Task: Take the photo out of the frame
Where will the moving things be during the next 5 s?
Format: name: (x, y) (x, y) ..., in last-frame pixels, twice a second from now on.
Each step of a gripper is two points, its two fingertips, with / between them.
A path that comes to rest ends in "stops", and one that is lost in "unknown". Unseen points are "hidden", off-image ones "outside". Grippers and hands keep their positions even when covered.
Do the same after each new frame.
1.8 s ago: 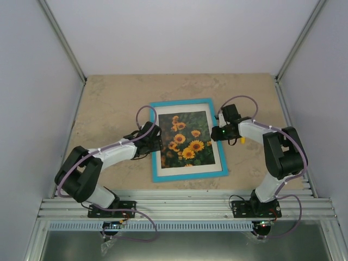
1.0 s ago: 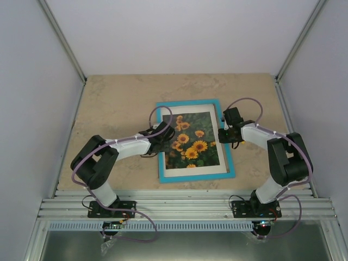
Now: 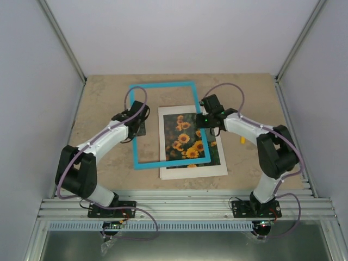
blue picture frame: (167, 123) (148, 124) (136, 125) (126, 118) (120, 119) (120, 119) (120, 119) (118, 120) (114, 124) (111, 127) (111, 127)
robot's left gripper: (131, 130)/(135, 129) (111, 130)/(115, 131) (103, 134)/(107, 134) (91, 131)/(95, 131) (81, 128)/(93, 130) (87, 115)/(104, 109) (137, 117)/(153, 111) (140, 123)/(156, 118) (134, 136)/(147, 132) (131, 140)/(145, 134) (148, 148)/(162, 143)
robot's right gripper: (197, 122)/(200, 122) (175, 124)/(179, 124) (166, 125)/(170, 125) (176, 129)/(184, 128) (183, 128)/(191, 126) (185, 127)/(194, 125) (186, 127)/(197, 125) (186, 127)/(198, 125) (186, 127)/(198, 125) (181, 130)/(194, 126) (191, 140)/(207, 135)

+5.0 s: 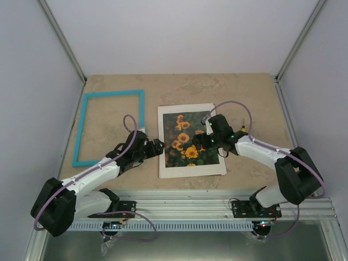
white mat border: (191, 140) (191, 140) (190, 139) (190, 137) (191, 136) (194, 136) (197, 135) (198, 135) stops
robot's left gripper: (149, 149)/(164, 144) (153, 153)/(168, 149) (158, 154)/(173, 151) (158, 152)/(173, 148) (159, 148)/(174, 145) (161, 148)/(176, 144) (173, 147)/(188, 145) (166, 144)/(182, 142) (154, 148)/(170, 144) (148, 150)/(163, 145) (145, 152)/(160, 145)
robot's right gripper: (192, 141)/(209, 136) (206, 152)/(223, 150) (205, 152)/(221, 151) (205, 152)/(221, 150) (206, 151)/(223, 149) (211, 144)/(229, 143) (211, 143)/(229, 141) (206, 143)/(223, 141) (188, 152)/(204, 145) (170, 162)/(184, 150) (167, 163)/(182, 150)

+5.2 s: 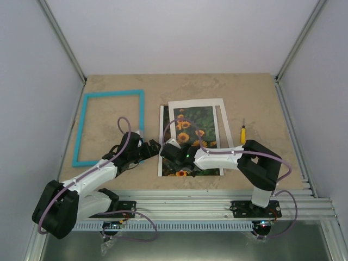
robot's left gripper: (146, 152)/(160, 146) (152, 154)/(166, 149) (155, 152)/(168, 148) (153, 156)/(167, 153) (154, 158)/(169, 157) (158, 159)/(169, 158) (158, 158)/(170, 157) (160, 158)/(172, 157) (164, 157)/(176, 155) (151, 150)/(163, 145) (148, 152)/(160, 147)
robot's right gripper: (171, 162)/(186, 150) (172, 156)/(188, 143) (198, 143)/(216, 136) (200, 141)/(218, 135) (200, 141)/(218, 135) (200, 141)/(218, 135) (200, 141)/(218, 135) (199, 142)/(218, 136) (189, 146)/(206, 137) (167, 170)/(179, 154) (165, 179)/(175, 162)

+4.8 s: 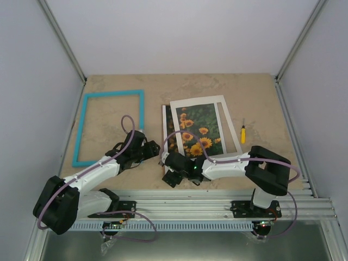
robot's left gripper: (148, 152)/(160, 147) (149, 152)/(161, 147) (149, 152)/(161, 147) (150, 152)/(162, 147) (153, 153)/(164, 148) (156, 153)/(167, 148) (162, 153)/(171, 147) (167, 150)/(173, 145) (171, 145)/(177, 141) (173, 136)/(177, 132) (174, 133)/(174, 133)
robot's right gripper: (164, 178)/(174, 161) (165, 178)/(176, 162) (163, 176)/(176, 161) (165, 175)/(176, 163) (167, 170)/(176, 162) (171, 167)/(178, 161) (171, 167)/(178, 161) (171, 167)/(178, 161) (171, 167)/(178, 161) (170, 167)/(176, 161) (168, 166)/(177, 158)

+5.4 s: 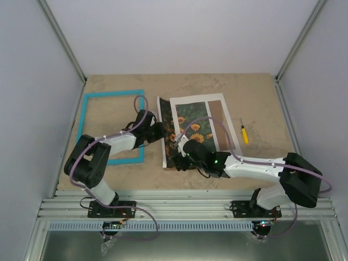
sunflower photo: (189, 133) (174, 135) (153, 123) (155, 109) (171, 96) (191, 99) (194, 121) (194, 133) (192, 135) stops
robot's left gripper: (166, 131)/(166, 131) (154, 131)/(154, 131) (139, 119)/(139, 119) (137, 103)/(137, 103) (165, 86)/(165, 86) (179, 97)/(179, 97) (178, 118)/(178, 118) (173, 130)/(173, 130) (162, 133)/(168, 130) (131, 122)/(145, 114) (82, 115)/(101, 108)
robot's right gripper: (169, 158)/(181, 147) (185, 148)/(198, 139) (193, 142)/(208, 136) (198, 139)/(213, 134) (205, 137)/(222, 133) (212, 134)/(232, 132) (213, 134)/(233, 132) (212, 135)/(233, 133) (210, 136)/(230, 133) (224, 120)/(244, 122) (259, 112)/(283, 115)

